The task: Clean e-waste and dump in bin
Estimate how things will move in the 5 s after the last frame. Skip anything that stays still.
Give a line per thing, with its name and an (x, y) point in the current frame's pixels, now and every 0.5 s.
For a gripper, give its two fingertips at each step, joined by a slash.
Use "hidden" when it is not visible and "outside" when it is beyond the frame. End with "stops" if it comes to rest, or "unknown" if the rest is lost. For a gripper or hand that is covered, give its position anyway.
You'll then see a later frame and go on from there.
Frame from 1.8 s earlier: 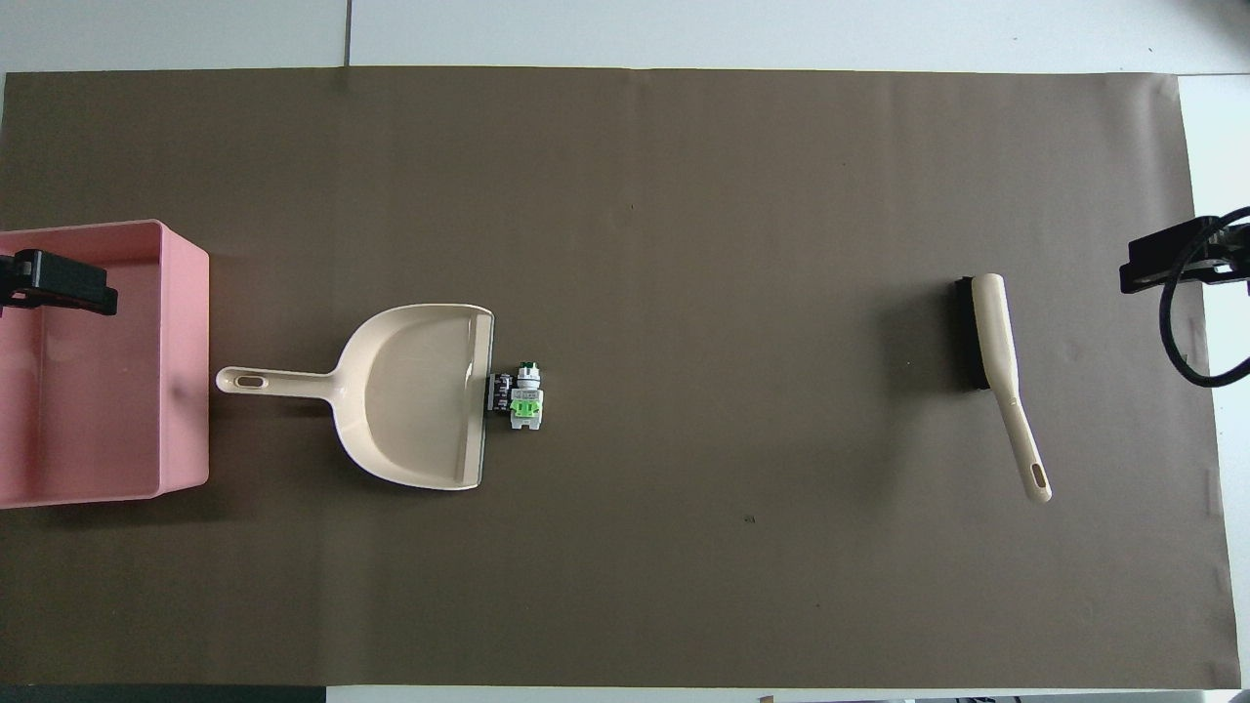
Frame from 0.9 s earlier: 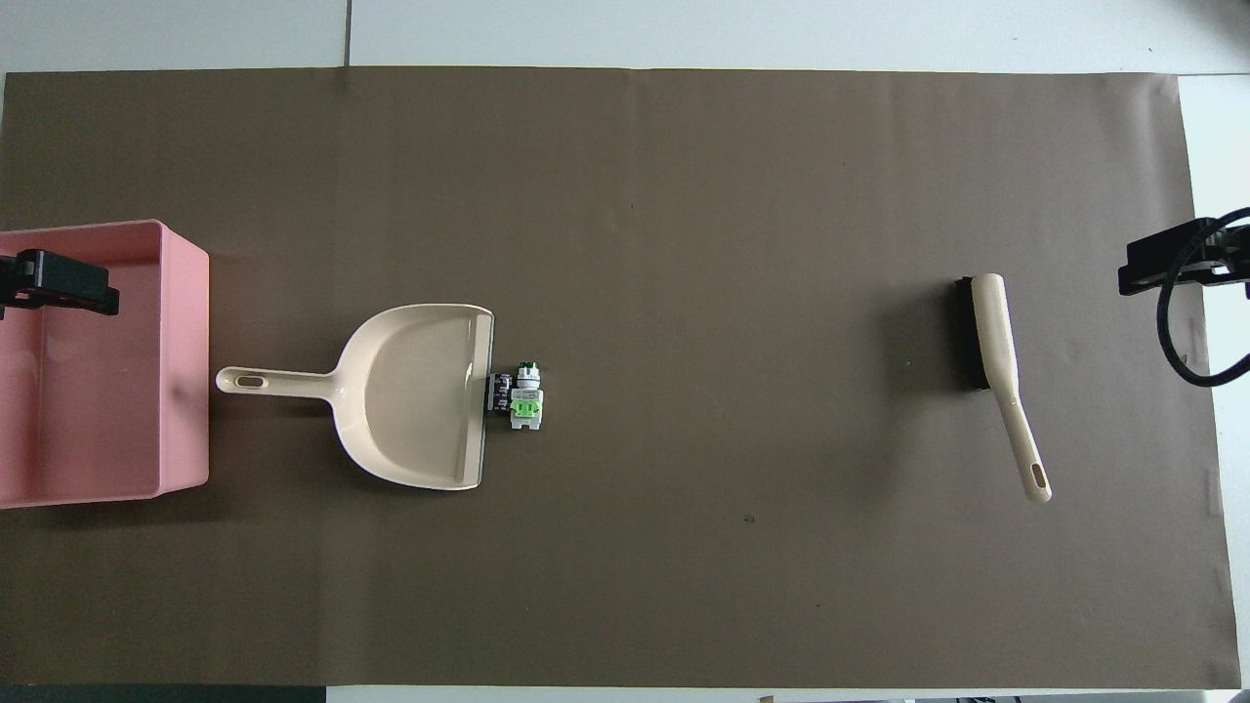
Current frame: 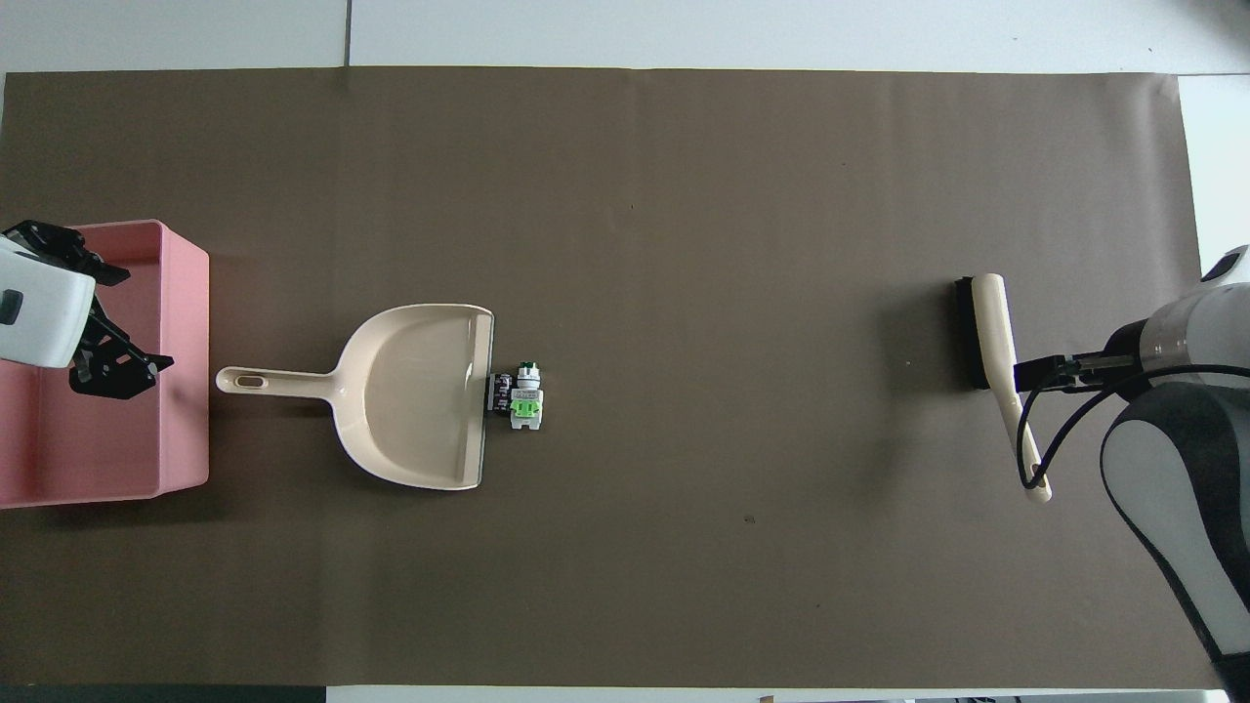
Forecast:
beige dustpan: (387, 394) (387, 394) (387, 394) (387, 394) (385, 390) (377, 374) (359, 379) (368, 384) (377, 387) stops
beige hand brush with black bristles: (998, 375) (998, 375) (998, 375) (999, 374) (995, 368) (957, 350) (792, 393) (670, 430) (585, 448) (530, 449) (471, 461)
small black capacitor: (500, 392) (500, 392) (500, 392) (500, 392) (500, 392) (500, 392) (500, 392) (500, 392) (499, 392) (480, 392) (400, 389)
white push-button switch with green and orange parts: (525, 398) (525, 398) (525, 398) (525, 398) (525, 398) (525, 398) (525, 398) (525, 398) (525, 398) (506, 398) (443, 394)
robot's left gripper: (155, 359)/(112, 279) (227, 391)/(220, 311) (287, 408)/(287, 336) (297, 425)/(298, 358) (301, 415)/(301, 369) (298, 390)/(297, 365) (270, 386)/(271, 360) (279, 396)/(279, 371) (296, 403)/(296, 378) stops
robot's right gripper: (1106, 378)/(1021, 382) (1062, 412)/(988, 417) (1053, 421)/(982, 425) (1037, 422)/(988, 425) (1018, 421)/(998, 422) (978, 401)/(958, 403) (805, 442)/(783, 442) (687, 481)/(667, 482) (591, 489)/(571, 490) (551, 488)/(531, 489) (474, 506)/(454, 505)

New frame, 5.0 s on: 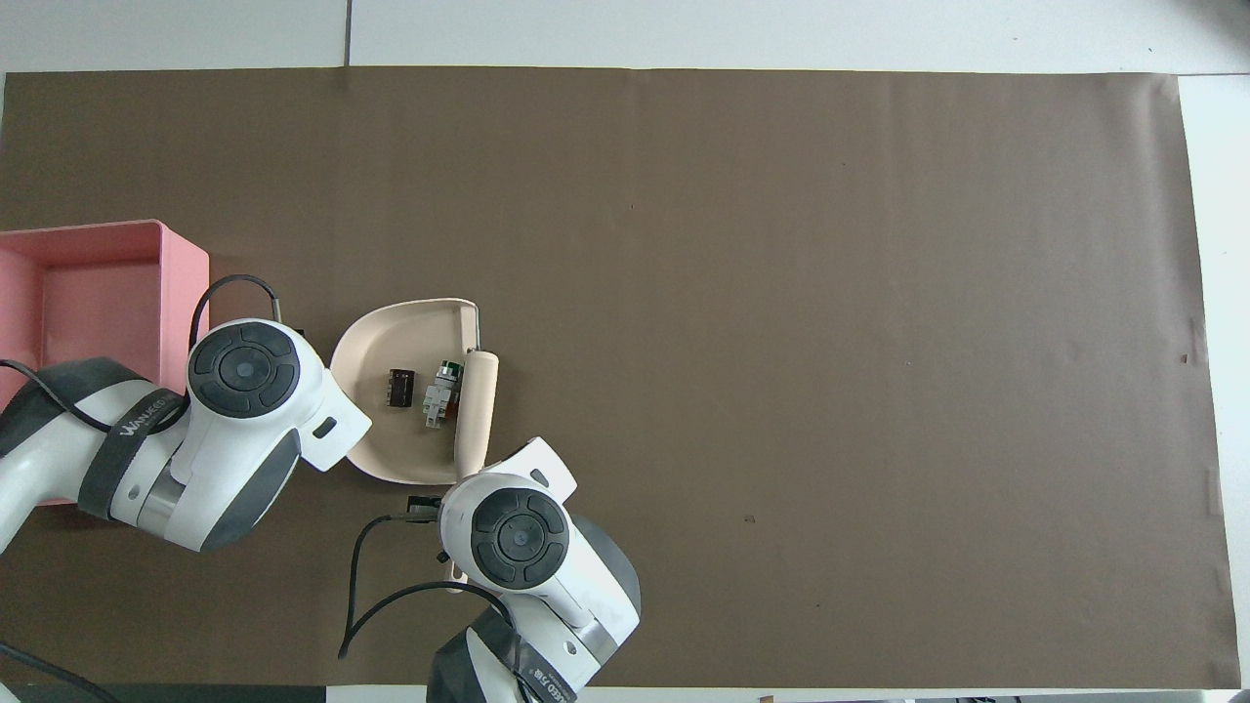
beige dustpan: (377, 391) (372, 385) (364, 383) (306, 354) (157, 320) (39, 319) (0, 328) (0, 339) (0, 336) (59, 323) (246, 350)
beige hand brush with black bristles: (471, 461) (451, 448) (509, 419) (684, 336) (884, 285) (985, 308) (1034, 331) (1010, 344) (995, 351) stops
small black capacitor: (400, 389) (362, 381) (354, 379) (291, 352) (134, 323) hidden hidden hidden (140, 345) (143, 344) hidden
white push-button switch with green and orange parts: (443, 394) (432, 387) (426, 385) (366, 356) (214, 320) (82, 318) (28, 330) hidden hidden hidden hidden
robot's left gripper: (294, 407)/(294, 382) (291, 402)/(291, 377) (291, 399)/(291, 374) (239, 375)/(239, 349) (53, 342)/(49, 312) outside outside outside outside outside (157, 359)/(159, 331)
robot's right gripper: (474, 506)/(454, 505) (449, 494)/(429, 492) (485, 490)/(463, 487) (693, 365)/(671, 362) (896, 334)/(875, 333) (1041, 359)/(1020, 360) (1049, 382)/(1029, 382) (1017, 393)/(998, 393) (1015, 401)/(993, 402) (1050, 360)/(980, 367) (1131, 268)/(1037, 280)

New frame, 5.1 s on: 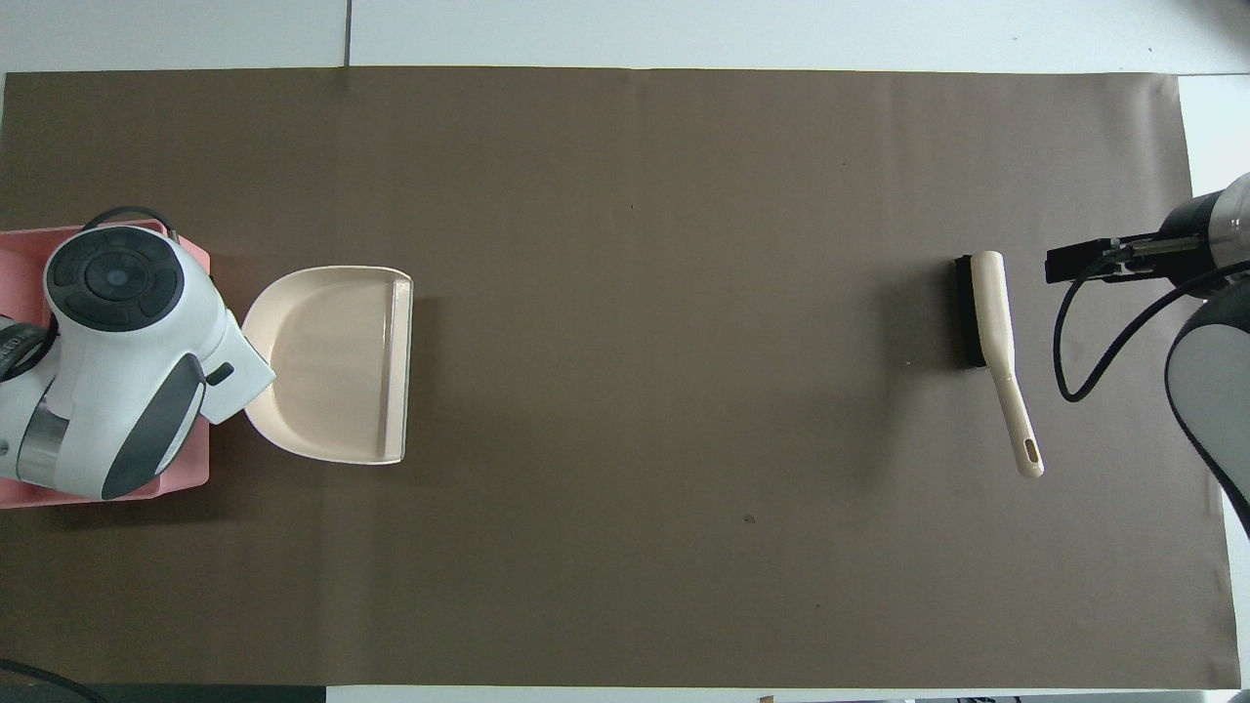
beige dustpan: (301, 361) (361, 397) (383, 400) stops
robot's left gripper: (204, 369)/(206, 342) (272, 401)/(274, 376) (296, 402)/(299, 377) (300, 408)/(304, 375) (204, 422)/(180, 347) (174, 424)/(103, 381) (153, 363)/(59, 348) (110, 326)/(6, 332) (107, 331)/(1, 344) stops
robot's right gripper: (1161, 262)/(1060, 267) outside/(1140, 285) outside/(1135, 301) (1248, 321)/(1133, 301) (1247, 320)/(1132, 301) (1244, 320)/(1129, 301) (1244, 320)/(1129, 301) (1244, 320)/(1128, 307) stops

